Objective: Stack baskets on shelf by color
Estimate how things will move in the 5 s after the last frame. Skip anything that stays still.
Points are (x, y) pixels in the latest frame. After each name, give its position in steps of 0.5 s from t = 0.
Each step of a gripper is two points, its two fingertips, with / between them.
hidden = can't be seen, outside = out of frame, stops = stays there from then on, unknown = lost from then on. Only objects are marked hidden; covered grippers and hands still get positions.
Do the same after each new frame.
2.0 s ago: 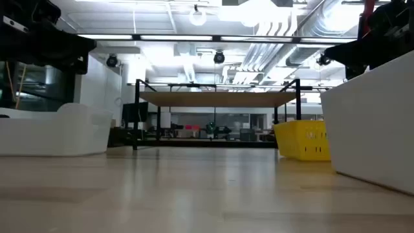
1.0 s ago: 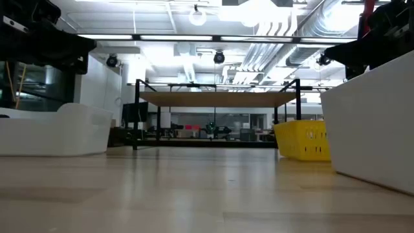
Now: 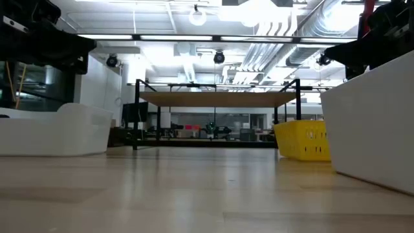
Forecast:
robot's right gripper: (324, 54)/(324, 54) (324, 54)/(324, 54) (324, 54)/(324, 54) (324, 54)/(324, 54) (324, 54)/(324, 54) (324, 54)/(324, 54) outside (346, 14)/(334, 31) outside outside outside/(413, 122)

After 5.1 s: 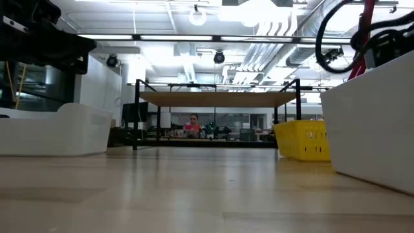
black slotted basket: hidden hidden hidden hidden (259, 13) (263, 40) (266, 67) (268, 78) (268, 79) (267, 81) (265, 82)
robot's right gripper: outside/(413, 124) outside/(413, 132) outside outside outside (264, 50)/(264, 50) (267, 68)/(267, 68) (267, 74)/(267, 74) (266, 74)/(266, 74) (265, 74)/(264, 72) (263, 74)/(261, 72)

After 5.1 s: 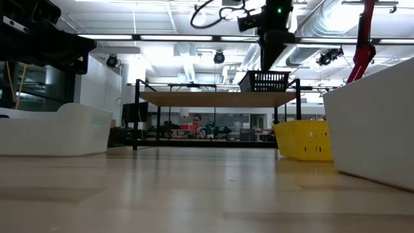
robot's left gripper: (95, 45)/(95, 45) (95, 45)/(95, 45) (95, 45)/(95, 45) (95, 43)/(95, 43) (95, 23)/(95, 23) (96, 9)/(96, 9) (111, 42)/(111, 40) (113, 66)/(122, 64) (111, 105)/(122, 105) (107, 121)/(118, 122) (112, 127)/(123, 128)
robot's right gripper: (264, 72)/(262, 70) (274, 34)/(272, 36) outside/(301, 6) outside (291, 1)/(286, 5) (293, 33)/(291, 35) (302, 26)/(303, 29) (300, 15)/(299, 20) (299, 19)/(298, 25) stops

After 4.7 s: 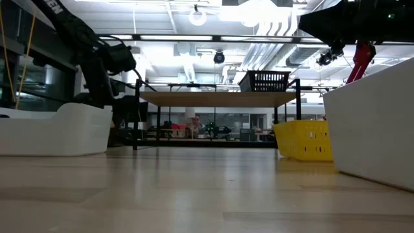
black slotted basket: (105, 137) (105, 137) (105, 137) (105, 137) (105, 137) (105, 137) (108, 136) (112, 126) (147, 98) (190, 67) (228, 50)
wooden shelf with black frame: (217, 111) (218, 111) (218, 111) (218, 111) (223, 111) stops
robot's left gripper: (107, 127)/(118, 128) (114, 126)/(125, 127) (109, 124)/(120, 126) (115, 124)/(126, 124) (123, 122)/(134, 122) (123, 131)/(134, 131) (126, 131)/(131, 131) (124, 121)/(125, 121) (135, 68)/(135, 68) (175, 28)/(175, 28) (233, 28)/(233, 28)
robot's right gripper: (299, 19)/(298, 24) (299, 18)/(298, 24) (299, 18)/(298, 24) (299, 18)/(298, 24) (299, 18)/(298, 24) (299, 19)/(298, 25) (299, 19)/(298, 25) (299, 19)/(298, 25) (299, 19)/(298, 25) (300, 17)/(298, 23) outside/(302, 7)

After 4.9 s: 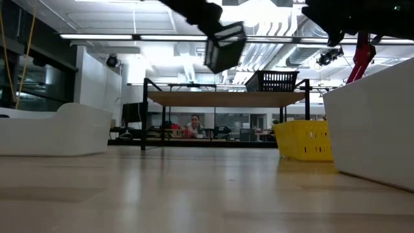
black slotted basket: (272, 83) (270, 83) (267, 83) (263, 83) (261, 83) (261, 83) (261, 83) (261, 83) (261, 83) (266, 83) (269, 83)
black slotted basket: (225, 48) (240, 56) (255, 65) (260, 68) (260, 69) (260, 71) (261, 80) (261, 80) (261, 80) (266, 80) (269, 80)
robot's left gripper: (223, 28)/(223, 28) (262, 38)/(262, 38) (264, 46)/(264, 46) (259, 49)/(261, 50) (260, 38)/(267, 45) (263, 34)/(264, 34) (260, 52)/(260, 52) (233, 65)/(233, 65) (233, 83)/(233, 83) (237, 82)/(237, 82) (243, 86)/(243, 86)

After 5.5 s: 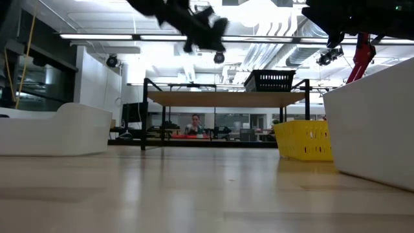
robot's left gripper: (225, 49)/(225, 49) (183, 19)/(183, 19) (144, 22)/(144, 22) stops
robot's right gripper: (305, 2)/(302, 9) (306, 2)/(302, 10) (304, 5)/(301, 13) outside outside outside outside outside outside outside outside

